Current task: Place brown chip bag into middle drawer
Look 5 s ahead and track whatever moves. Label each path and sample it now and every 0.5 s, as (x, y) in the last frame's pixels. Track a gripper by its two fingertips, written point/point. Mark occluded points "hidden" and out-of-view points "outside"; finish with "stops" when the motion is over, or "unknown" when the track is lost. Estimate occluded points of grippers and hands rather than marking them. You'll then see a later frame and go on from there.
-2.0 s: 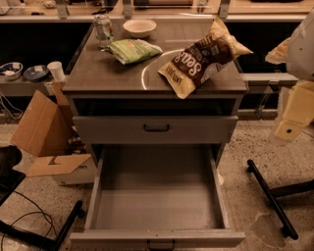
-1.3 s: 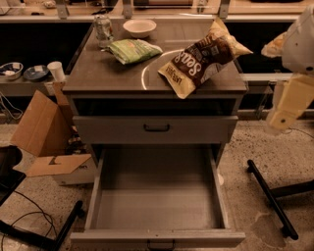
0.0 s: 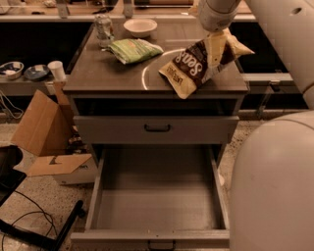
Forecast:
brown chip bag: (205, 59) (205, 59) (205, 59) (205, 59) (205, 59) (205, 59) (205, 59) (230, 46) (254, 48) (238, 68) (221, 89)
robot gripper with yellow fingers: (211, 70)/(189, 12) (209, 71)/(188, 13) (198, 79)/(181, 23) (194, 73)/(181, 34) (189, 63)/(184, 45) (187, 59)/(183, 49) (186, 57)/(183, 51) (214, 38)/(211, 30) (234, 33)/(232, 25) (219, 53)/(218, 44) (205, 72)/(204, 64)

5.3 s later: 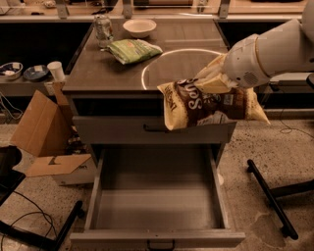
brown chip bag: (210, 103) (209, 133) (207, 164) (202, 173) (196, 177) (191, 184) (185, 197) (185, 197) (183, 207) (182, 210) (182, 211)
robot gripper with yellow fingers: (195, 85)/(195, 77) (193, 117)/(193, 110) (190, 149)/(190, 143) (186, 162)/(186, 156) (181, 167)/(180, 161) (176, 175)/(175, 169) (169, 187)/(169, 181) (168, 188)/(168, 181) (167, 193)/(168, 180) (170, 209)/(174, 163) (184, 217)/(188, 152)

